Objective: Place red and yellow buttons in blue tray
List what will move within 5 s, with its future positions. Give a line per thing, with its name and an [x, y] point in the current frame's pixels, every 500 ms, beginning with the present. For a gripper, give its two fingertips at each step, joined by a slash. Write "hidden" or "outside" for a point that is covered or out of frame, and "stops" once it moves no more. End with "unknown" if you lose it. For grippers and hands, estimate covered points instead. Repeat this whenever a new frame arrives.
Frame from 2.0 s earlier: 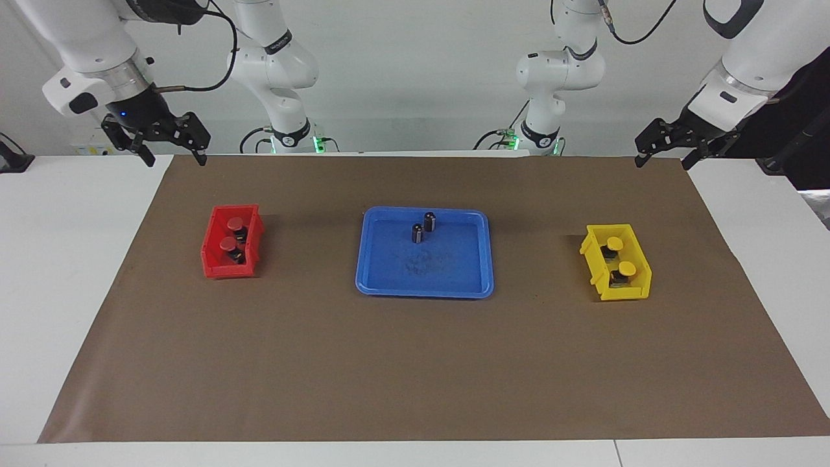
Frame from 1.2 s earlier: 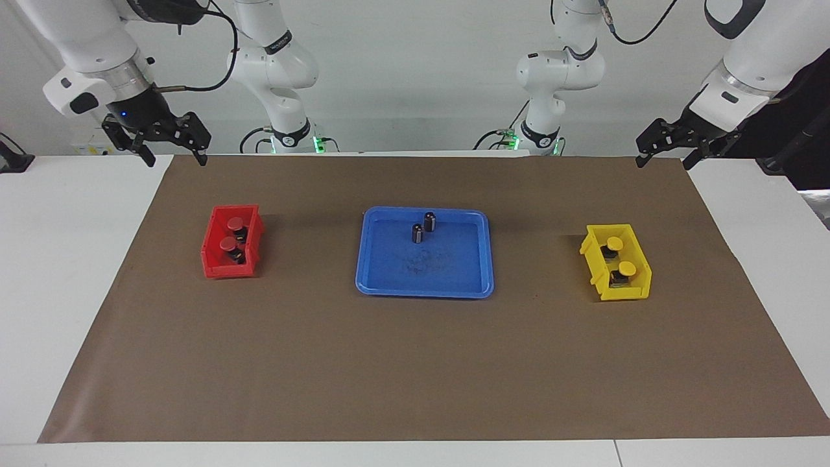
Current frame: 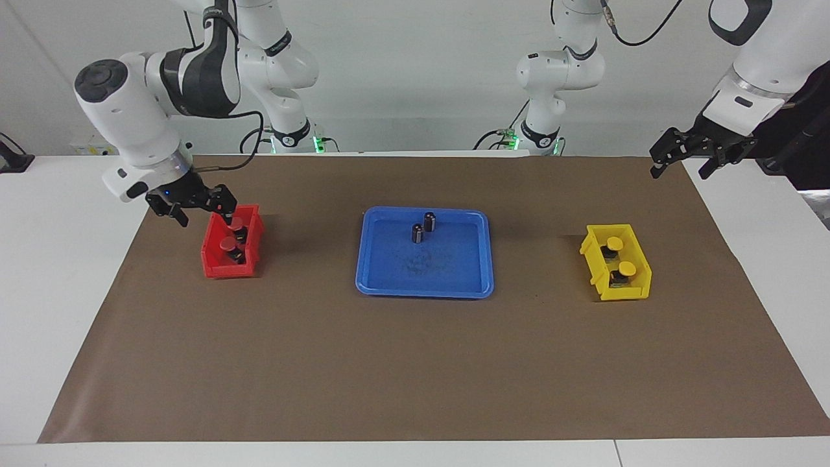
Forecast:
red push button: [232, 249] [232, 249] [232, 249] [232, 249] [232, 249] [232, 249] [232, 249] [236, 243] [291, 243] [343, 253] [395, 264]
robot's left gripper: [658, 175]/[703, 175] [657, 174]/[702, 175] [658, 174]/[703, 175] [658, 174]/[703, 175] [658, 175]/[703, 175] [655, 179]/[700, 179] [643, 199]/[685, 199] [622, 239]/[660, 238] [616, 269]/[641, 268] stops
robot's right gripper: [187, 227]/[227, 226] [204, 247]/[238, 246] [214, 249]/[242, 248] [211, 248]/[238, 248] [214, 249]/[241, 248] [217, 247]/[241, 247] [221, 247]/[236, 247] [208, 232]/[225, 231] [307, 238]/[325, 238] [416, 258]/[433, 260] [414, 266]/[430, 269]

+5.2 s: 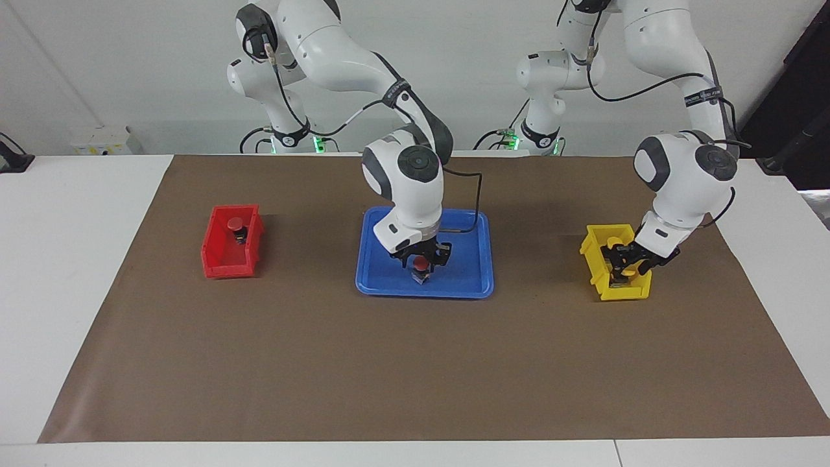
yellow push button: [622, 272] [626, 268] [597, 242] [490, 247] [453, 261] stops
robot's left gripper: [618, 274]/[642, 272] [625, 269]/[641, 269] [604, 240]/[621, 238] [469, 250]/[484, 247] [447, 265]/[461, 261] [442, 255]/[471, 248] [558, 209]/[598, 207] [622, 209]/[663, 208] [620, 245]/[643, 244] [607, 249]/[628, 248] [603, 246]/[625, 245]
robot's right gripper: [406, 266]/[430, 270] [295, 245]/[328, 248] [219, 228]/[248, 227] [218, 230]/[245, 229] [220, 229]/[246, 228] [217, 229]/[242, 227] [219, 228]/[244, 226] [221, 227]/[245, 226] [223, 227]/[245, 226] [228, 227]/[243, 226] [214, 224]/[230, 222]

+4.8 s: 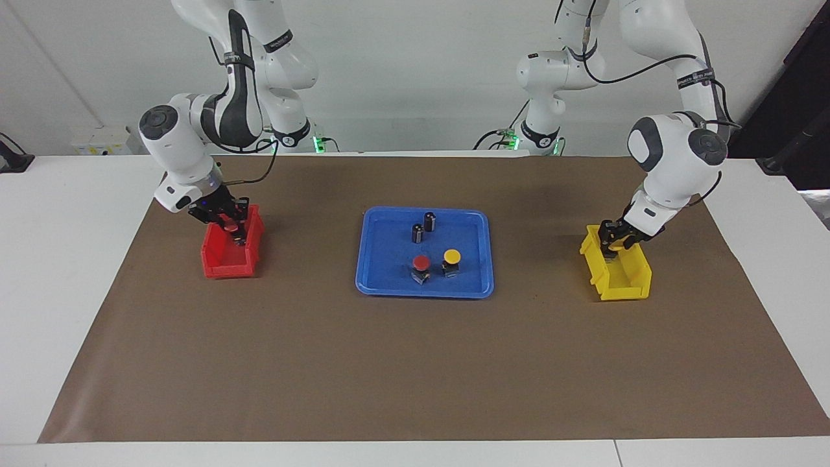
red push button: [236, 231] [225, 217] [337, 220] [366, 241] [372, 253] [377, 259] stops
yellow push button: [612, 248] [612, 248] [614, 251] [623, 247] [649, 225] [634, 226] [537, 232] [491, 244] [476, 255] stops
robot's left gripper: [605, 247]/[626, 247] [607, 248]/[624, 247] [610, 250]/[625, 249] [619, 246]/[635, 245] [650, 218]/[667, 217] [640, 218]/[658, 218] [527, 228]/[544, 226] [482, 243]/[498, 242] [470, 256]/[485, 254] [462, 256]/[489, 254] [481, 233]/[516, 229]
robot's right gripper: [226, 228]/[242, 227] [211, 211]/[228, 208] [327, 208]/[346, 209] [357, 238]/[374, 239] [365, 249]/[381, 250] [369, 258]/[384, 259] [322, 254]/[362, 261] [223, 212]/[269, 218] [148, 172]/[194, 176] stops

